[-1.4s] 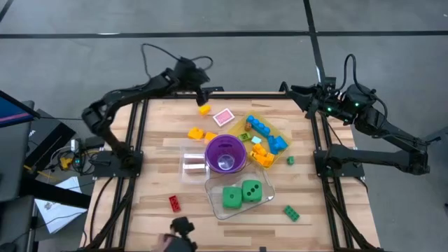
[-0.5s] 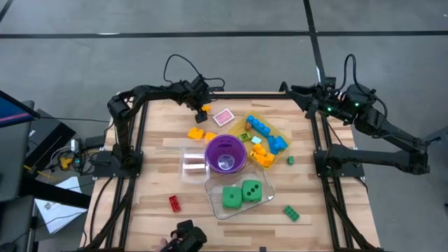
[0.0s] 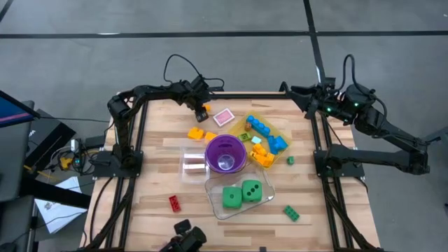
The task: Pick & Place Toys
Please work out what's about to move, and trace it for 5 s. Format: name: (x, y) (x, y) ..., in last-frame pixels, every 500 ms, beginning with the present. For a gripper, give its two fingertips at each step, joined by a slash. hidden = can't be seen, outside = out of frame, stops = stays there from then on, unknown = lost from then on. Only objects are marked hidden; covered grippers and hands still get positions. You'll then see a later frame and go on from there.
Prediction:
small yellow block: (205, 108) (213, 105) (220, 103) (225, 102) (227, 102) (229, 102) (230, 102) (234, 103) (253, 117) (263, 135) (262, 144)
robot's left gripper: (202, 107)/(205, 112) (202, 103)/(204, 107) (217, 93)/(218, 99) (225, 102)/(226, 109) (227, 101)/(228, 107) (228, 100)/(229, 106) (228, 100)/(230, 107) (225, 97)/(230, 109) (206, 84)/(212, 95) (199, 81)/(206, 91) (198, 86)/(205, 95)
robot's right gripper: (288, 92)/(291, 87) (286, 95)/(290, 90) (268, 100)/(272, 94) (243, 102)/(246, 91) (232, 109)/(233, 97) (232, 109)/(233, 98) (230, 108)/(231, 101) (233, 103)/(234, 98) (252, 122)/(254, 117) (269, 140)/(270, 136) (261, 147)/(260, 142)

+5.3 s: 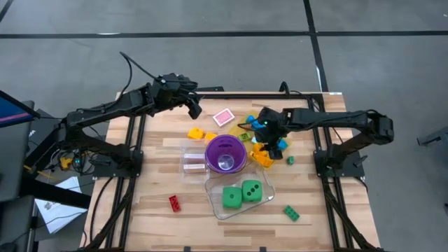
small yellow block: (259, 147) (257, 149) (257, 150) (257, 150) (250, 146) stops
robot's left gripper: (198, 87)/(204, 95) (198, 87)/(205, 95) (198, 87)/(205, 95) (198, 87)/(205, 95) (198, 87)/(205, 95) (198, 87)/(205, 95) (197, 88)/(203, 97) (199, 91)/(204, 105) (196, 113)/(194, 127) (197, 124)/(193, 136) (198, 126)/(193, 138)
robot's right gripper: (260, 150)/(258, 145) (257, 152)/(256, 146) (258, 153)/(256, 147) (260, 154)/(258, 147) (260, 155)/(257, 147) (257, 154)/(256, 147) (251, 136)/(252, 130) (261, 110)/(262, 104) (264, 111)/(265, 105) stops

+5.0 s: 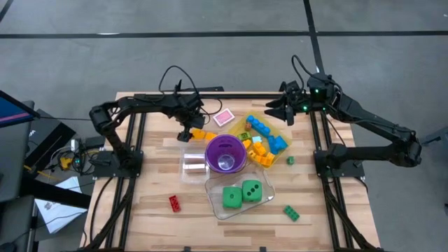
yellow toy block: (197, 134) (197, 135) (196, 135) (194, 135) (193, 136) (193, 137) (193, 135) (191, 127) (193, 119) (206, 117) (212, 120)
robot's left gripper: (198, 126)/(193, 138) (197, 126)/(193, 139) (200, 130)/(194, 142) (200, 129)/(194, 141) (199, 129)/(195, 140) (196, 133)/(193, 144) (195, 130)/(193, 140) (194, 121)/(193, 131) (194, 113)/(196, 123) (210, 114)/(211, 122) (220, 116)/(216, 121)
robot's right gripper: (264, 111)/(265, 105) (264, 111)/(265, 105) (264, 112)/(265, 106) (264, 112)/(265, 106) (264, 112)/(265, 106) (262, 112)/(264, 106) (262, 112)/(264, 106) (262, 112)/(264, 106) (262, 111)/(263, 105) (260, 109)/(260, 97) (243, 113)/(242, 99)

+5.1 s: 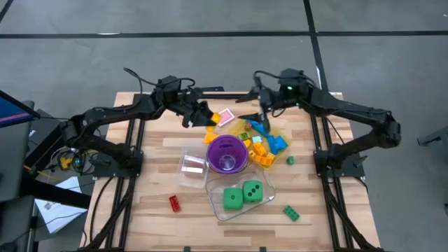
yellow toy block: (213, 121) (211, 127) (209, 132) (210, 131) (210, 130) (215, 126) (236, 126) (255, 129) (264, 133) (259, 137) (255, 142)
robot's left gripper: (220, 120)/(216, 124) (219, 128)/(214, 131) (217, 130)/(212, 133) (218, 128)/(211, 131) (218, 128)/(212, 130) (218, 121)/(212, 123) (214, 103)/(209, 107) (211, 86)/(210, 92) (210, 75)/(211, 80) stops
robot's right gripper: (238, 116)/(236, 102) (225, 127)/(219, 114) (218, 134)/(211, 121) (218, 135)/(211, 122) (216, 131)/(211, 123) (216, 127)/(213, 120) (237, 126)/(235, 120) (269, 130)/(268, 125) (266, 134)/(269, 131) (258, 138)/(261, 136) (255, 143)/(258, 140)

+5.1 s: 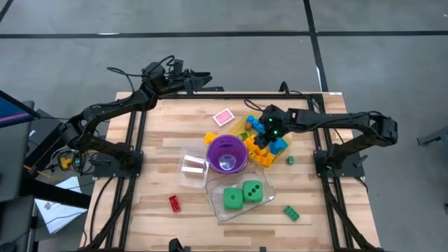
robot's left gripper: (210, 73)/(212, 77) (211, 74)/(212, 78) (212, 75)/(213, 79) (212, 75)/(213, 79) (212, 75)/(213, 79) (210, 67)/(213, 73) (201, 41)/(211, 51) (213, 59)/(222, 72) (209, 107)/(211, 119) (207, 121)/(206, 134) (209, 125)/(209, 138)
robot's right gripper: (255, 143)/(258, 141) (253, 145)/(256, 143) (252, 146)/(256, 143) (251, 146)/(256, 142) (251, 146)/(256, 142) (260, 121)/(265, 118) (275, 101)/(280, 99) stops

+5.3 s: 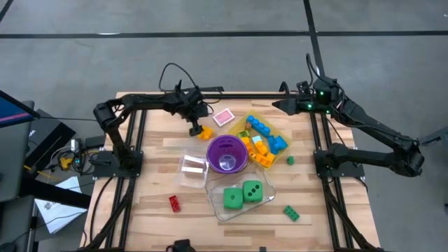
yellow curved block: (205, 132) (196, 129) (195, 127) (194, 125) (194, 123) (196, 119) (210, 107) (232, 107) (255, 124) (262, 136) (267, 146)
robot's left gripper: (201, 117)/(203, 130) (193, 111)/(195, 124) (198, 116)/(197, 130) (201, 122)/(198, 136) (199, 123)/(198, 133) (197, 111)/(197, 122) (208, 96)/(211, 107) (234, 99)/(238, 111) (266, 119)/(269, 132) (279, 130)/(283, 142) (268, 136)/(272, 148)
robot's right gripper: (272, 104)/(275, 103) (271, 102)/(274, 101) (271, 102)/(274, 101) (271, 103)/(274, 101) (271, 103)/(274, 101) (271, 103)/(274, 101) (271, 103)/(274, 100) (275, 105)/(277, 101) (290, 107)/(290, 102) (297, 109)/(297, 103) (297, 110)/(297, 103)

